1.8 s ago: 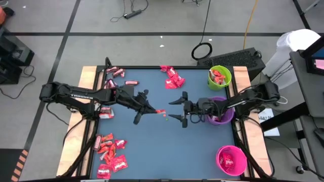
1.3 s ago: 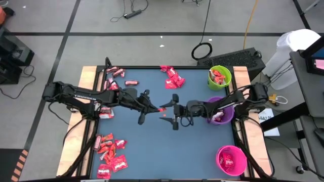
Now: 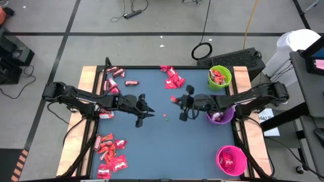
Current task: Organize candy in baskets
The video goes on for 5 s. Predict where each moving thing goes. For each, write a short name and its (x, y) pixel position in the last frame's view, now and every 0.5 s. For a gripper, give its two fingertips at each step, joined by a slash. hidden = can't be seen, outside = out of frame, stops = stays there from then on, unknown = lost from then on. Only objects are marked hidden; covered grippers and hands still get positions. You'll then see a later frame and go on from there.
small red candy packet: (174, 100) hidden (216, 73) (217, 74) hidden hidden (217, 74) stops
robot's left gripper: (155, 112)/(154, 116) (154, 113)/(154, 117) (154, 112)/(154, 115) (153, 112)/(153, 116) (155, 111)/(155, 115) (145, 92)/(147, 98) (126, 77)/(130, 80) (121, 77)/(125, 79) (122, 74)/(126, 75) (123, 75)/(126, 76) (126, 76)/(127, 77)
robot's right gripper: (172, 101)/(172, 100) (199, 78)/(200, 77) (219, 70)/(221, 69) (221, 74)/(225, 72) (202, 71)/(208, 67) (180, 91)/(182, 84) (177, 106)/(178, 98) (176, 109)/(177, 101) stops

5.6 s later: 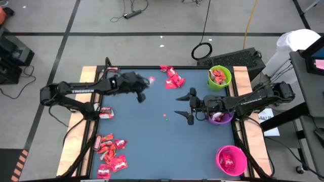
red and white candy packet: (150, 80) (160, 107) (163, 109) (163, 109) (163, 110) hidden hidden hidden hidden hidden hidden
robot's left gripper: (149, 86)/(149, 87) (158, 110)/(158, 111) (160, 112)/(159, 113) (160, 111)/(160, 111) (159, 109)/(158, 114) (157, 112)/(156, 118) (159, 117)/(159, 123) stops
robot's right gripper: (175, 111)/(176, 100) (169, 111)/(170, 101) (162, 114)/(162, 104) (160, 112)/(160, 108) (160, 111)/(160, 110) (171, 103)/(171, 102) (196, 83)/(197, 82) (207, 73)/(208, 73) (211, 70)/(212, 70) (211, 75)/(212, 74) (208, 72)/(213, 69)

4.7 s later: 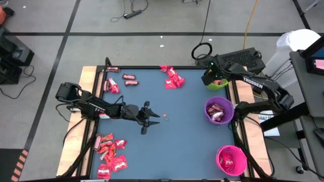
red and white candy packet: (112, 84) (112, 84) (112, 84) hidden hidden hidden hidden hidden (151, 106) (156, 116) (160, 121)
robot's left gripper: (160, 117)/(159, 123) (156, 114)/(156, 119) (137, 93)/(140, 97) (127, 78)/(131, 82) (115, 80)/(120, 83) (111, 82)/(117, 85) (114, 84)/(115, 85) (122, 86)/(122, 86) (144, 99)/(144, 99) (153, 124)/(153, 124) (157, 128)/(157, 128)
robot's right gripper: (210, 76)/(213, 74) (202, 73)/(208, 69) (182, 97)/(183, 91) (174, 116)/(173, 108) (172, 116)/(172, 108) (173, 118)/(172, 110) (173, 118)/(172, 111) (173, 118)/(172, 111) (172, 119)/(172, 111) (169, 122)/(168, 112) (168, 126)/(166, 115)

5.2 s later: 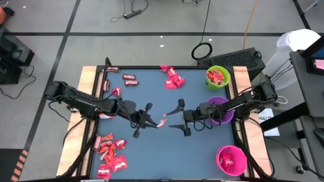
red and white candy packet: (162, 123) (162, 123) (162, 124) (165, 117) (187, 88) (202, 80) (215, 78) (216, 78) hidden hidden hidden
robot's left gripper: (158, 127)/(158, 128) (159, 127)/(159, 128) (160, 125)/(159, 127) (154, 120)/(153, 126) (153, 118)/(152, 124) (153, 116)/(153, 123) (153, 115)/(153, 122) (153, 115)/(153, 122) (153, 115)/(153, 122) (155, 115)/(155, 121) (151, 117)/(150, 123)
robot's right gripper: (168, 126)/(166, 115) (162, 129)/(160, 119) (162, 127)/(161, 122) (162, 122)/(162, 120) (184, 88)/(185, 86) (207, 73)/(209, 71) (210, 70)/(212, 68) (213, 72)/(215, 71) (215, 76)/(220, 72) (198, 77)/(203, 72) (182, 98)/(183, 91)

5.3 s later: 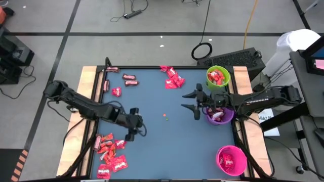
red and white candy packet: hidden hidden hidden hidden (106, 116) hidden hidden (155, 126) (161, 125) (163, 125) (166, 120)
robot's left gripper: (143, 125)/(142, 132) (128, 140)/(126, 147) (114, 116)/(117, 122) (108, 115)/(112, 119) (106, 114)/(107, 118) (108, 118)/(108, 118) (127, 120)/(127, 121) (153, 129)/(153, 129) (162, 127)/(162, 127) (163, 127)/(163, 127) (159, 124)/(158, 129)
robot's right gripper: (181, 104)/(182, 97) (181, 106)/(182, 99) (178, 108)/(179, 101) (178, 108)/(179, 101) (178, 108)/(179, 101) (178, 108)/(179, 101) (178, 109)/(179, 101) (174, 119)/(173, 109) (164, 126)/(163, 118) (161, 126)/(161, 122) (161, 125)/(161, 123)

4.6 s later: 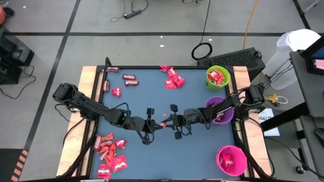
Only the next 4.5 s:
red and white candy packet: (164, 125) (166, 119) (179, 102) (201, 77) (210, 71) (212, 72) (213, 73) hidden (213, 74) (213, 74)
robot's left gripper: (163, 127)/(163, 127) (156, 123)/(156, 128) (159, 127)/(159, 132) (163, 128)/(162, 133) (163, 128)/(162, 133) (163, 128)/(162, 133) (163, 128)/(162, 133) (158, 124)/(157, 129) (132, 115)/(133, 120) (122, 110)/(125, 116)
robot's right gripper: (161, 126)/(161, 123) (162, 125)/(162, 123) (178, 99)/(178, 97) (205, 77)/(207, 76) (214, 73)/(216, 72) (215, 79)/(216, 78) (215, 77)/(220, 75) (205, 74)/(211, 71) (193, 91)/(195, 85) (188, 100)/(190, 93)

